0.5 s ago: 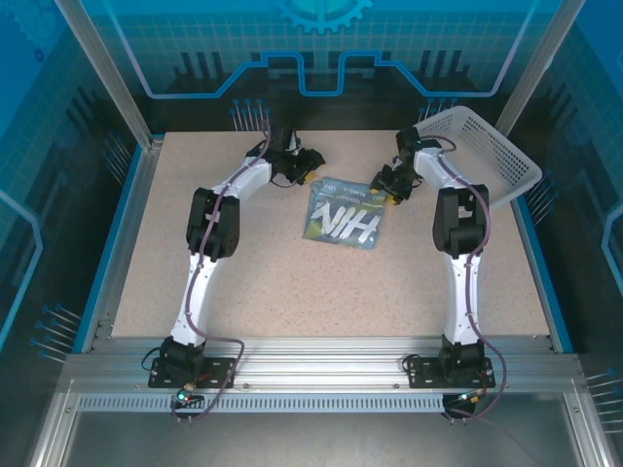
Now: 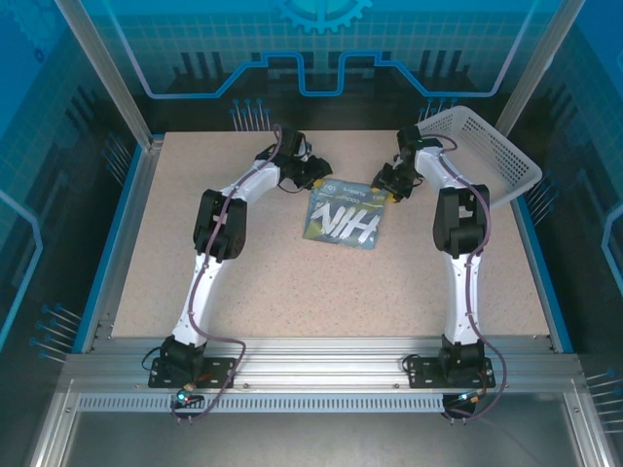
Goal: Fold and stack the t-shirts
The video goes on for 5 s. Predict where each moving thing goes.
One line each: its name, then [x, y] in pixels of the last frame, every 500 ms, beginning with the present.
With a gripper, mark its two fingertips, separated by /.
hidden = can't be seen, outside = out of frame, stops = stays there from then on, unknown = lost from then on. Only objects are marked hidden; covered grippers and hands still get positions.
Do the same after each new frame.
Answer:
folded blue printed t-shirt: [345, 212] [343, 209] [342, 207] [339, 206] [335, 208] [331, 209] [330, 212] [320, 216] [320, 216] [288, 203] [236, 178]
robot's left gripper: [322, 181]/[330, 175] [324, 180]/[324, 180] [315, 172]/[315, 172] [305, 177]/[305, 177] [296, 185]/[296, 185] [278, 189]/[287, 182] [317, 237]/[321, 233] [298, 240]/[303, 233] [341, 216]/[347, 204] [314, 225]/[316, 214] [224, 182]/[227, 176]
robot's right gripper: [374, 192]/[384, 198] [379, 195]/[379, 195] [372, 181]/[373, 181] [362, 179]/[365, 180] [362, 175]/[377, 184] [353, 185]/[358, 188] [345, 205]/[348, 207] [336, 209]/[341, 211] [373, 167]/[381, 173] [384, 185]/[391, 191] [384, 201]/[392, 207]

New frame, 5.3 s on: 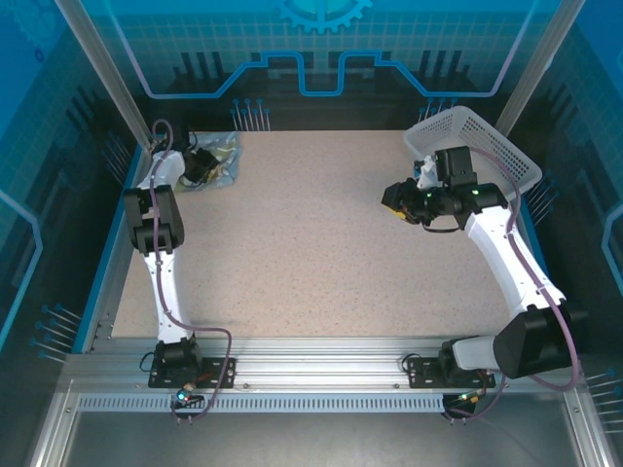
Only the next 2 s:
robot's left gripper: [211, 175]/[216, 168] [206, 167]/[228, 145] [190, 194]/[214, 167] [183, 255]/[217, 247] [187, 229]/[220, 222]
robot's right gripper: [381, 202]/[389, 208] [386, 180]/[405, 194] [390, 171]/[414, 184] [415, 232]/[452, 234] [414, 230]/[448, 231]

